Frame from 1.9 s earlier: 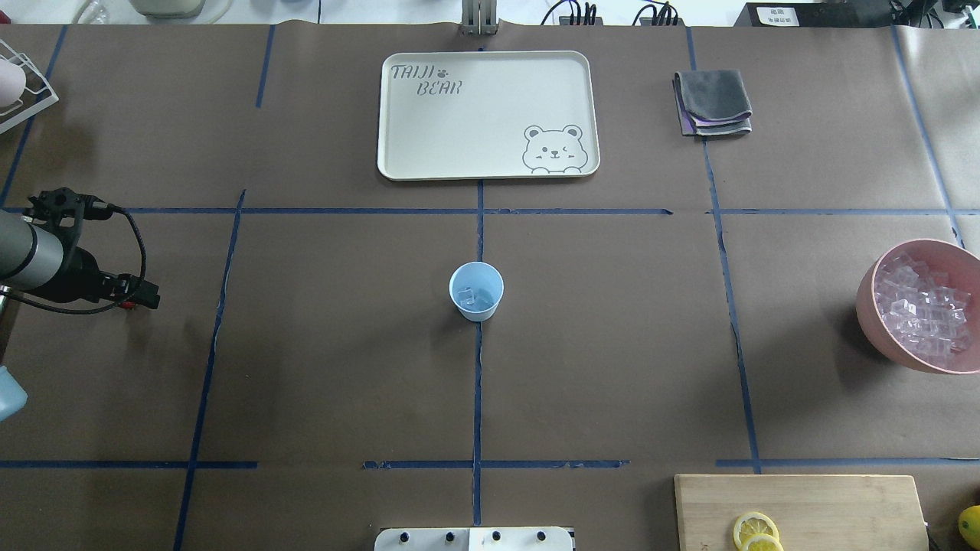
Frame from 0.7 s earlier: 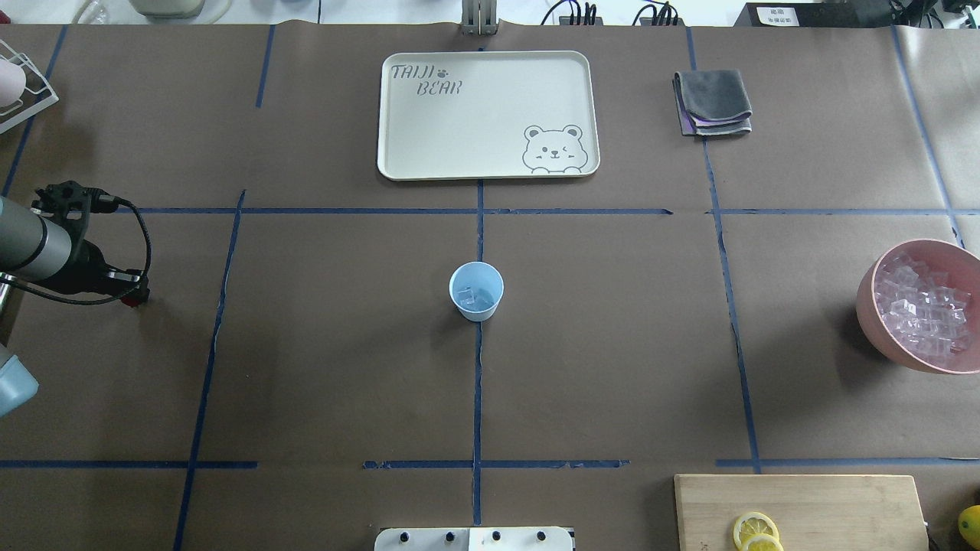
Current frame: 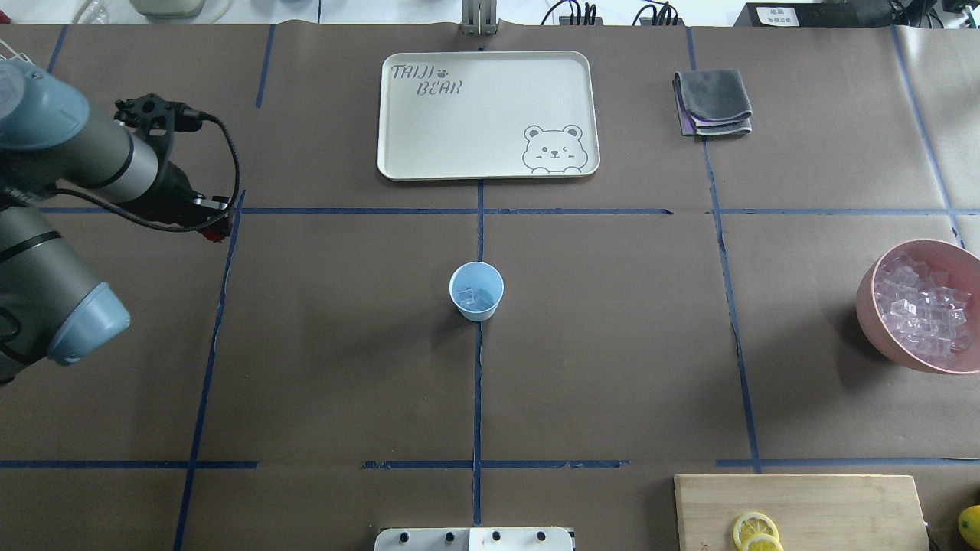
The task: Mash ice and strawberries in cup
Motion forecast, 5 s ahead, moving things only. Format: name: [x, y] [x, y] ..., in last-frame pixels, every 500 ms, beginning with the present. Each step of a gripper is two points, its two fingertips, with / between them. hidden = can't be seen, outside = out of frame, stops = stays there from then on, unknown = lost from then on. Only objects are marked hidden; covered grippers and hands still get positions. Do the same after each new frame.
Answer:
red strawberry: [216, 234] [319, 223] [385, 238] [417, 260] [450, 282] [465, 292] stops
robot's left gripper: [211, 231]/[231, 233] [311, 220]/[332, 219] [416, 247]/[437, 243] [451, 273]/[474, 268] [431, 284]/[490, 273] [333, 275]/[396, 279] [138, 218]/[202, 232] outside/[30, 210] outside outside outside/[26, 257]

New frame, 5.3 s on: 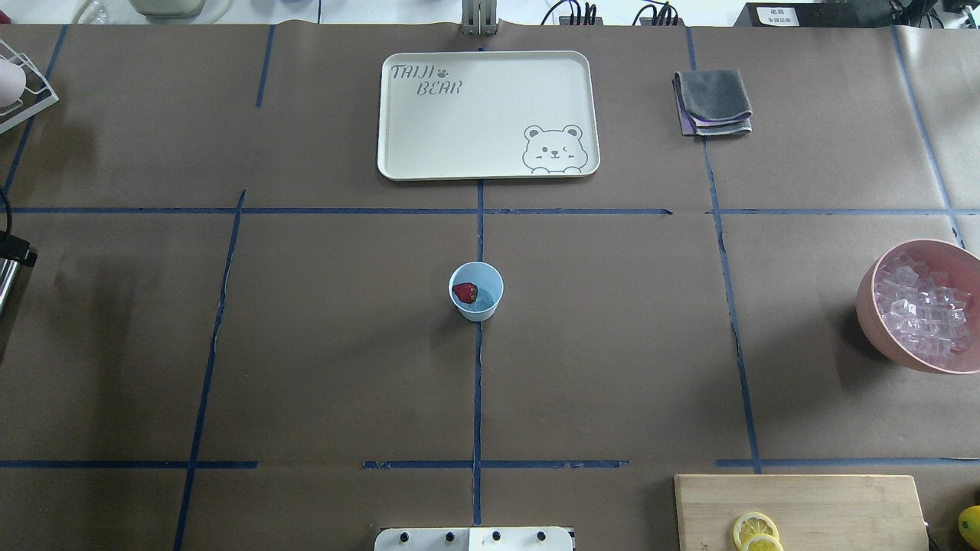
steel muddler with black tip: [5, 283] [5, 284] [12, 284] [65, 204] [139, 158] [248, 167] [356, 176] [451, 197] [465, 216] [479, 235] [493, 251]
robot's left gripper: outside/[35, 264] outside/[44, 273] [20, 268]/[35, 270] [59, 195]/[74, 200] [137, 81]/[149, 88] [245, 65]/[252, 79] [384, 127]/[390, 146] [457, 156]/[467, 176] [478, 200]/[488, 220] [492, 209]/[502, 227] [504, 217]/[515, 234]

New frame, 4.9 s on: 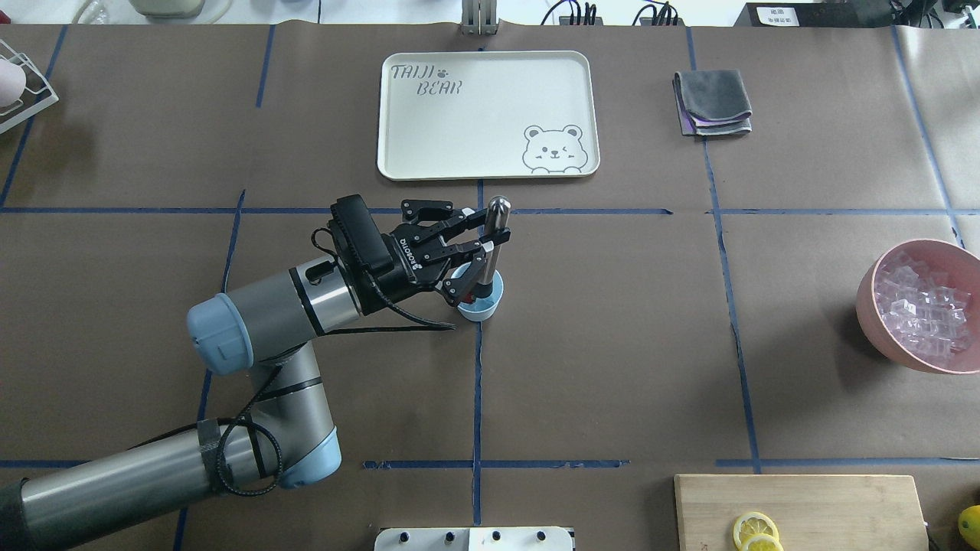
steel muddler with black tip: [490, 249] [496, 254] [500, 252] [502, 239] [498, 217] [473, 194] [392, 169] [311, 144] [192, 141] [70, 176] hidden
robot's left gripper: [499, 216]/[510, 233] [506, 222]/[517, 239] [506, 221]/[517, 238] [516, 203]/[528, 221] [518, 180]/[532, 197] [498, 150]/[514, 166] [439, 121]/[455, 137] [336, 96]/[352, 110] [213, 99]/[231, 109] [86, 130]/[106, 137] [13, 208]/[34, 213]

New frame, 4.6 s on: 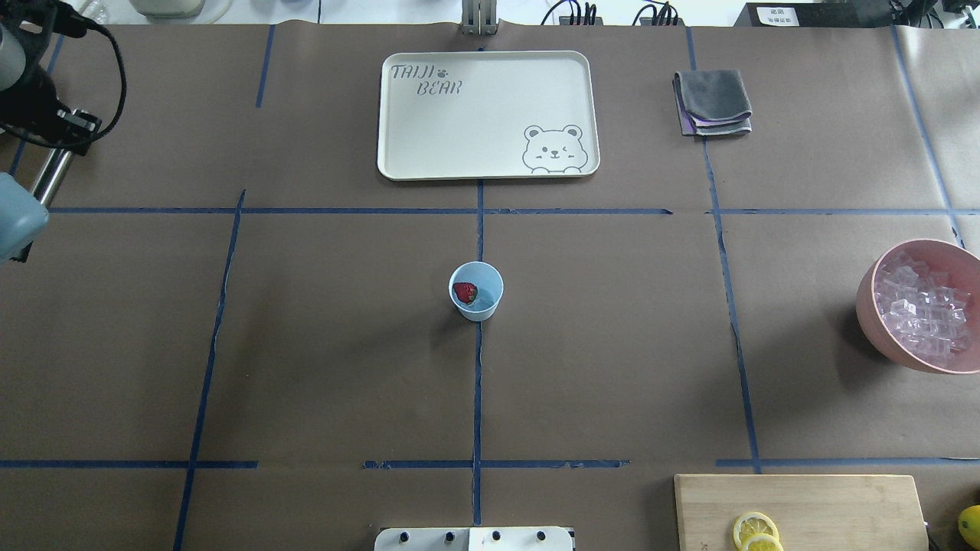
steel muddler with black tip: [47, 184] hidden hidden hidden hidden hidden hidden [3, 275] stops
robot's left gripper: [66, 145]/[87, 152] [7, 218]/[28, 223] outside/[13, 258] outside/[15, 270] outside/[14, 271] [0, 269]/[18, 271] outside/[28, 270] outside/[3, 239] outside outside outside

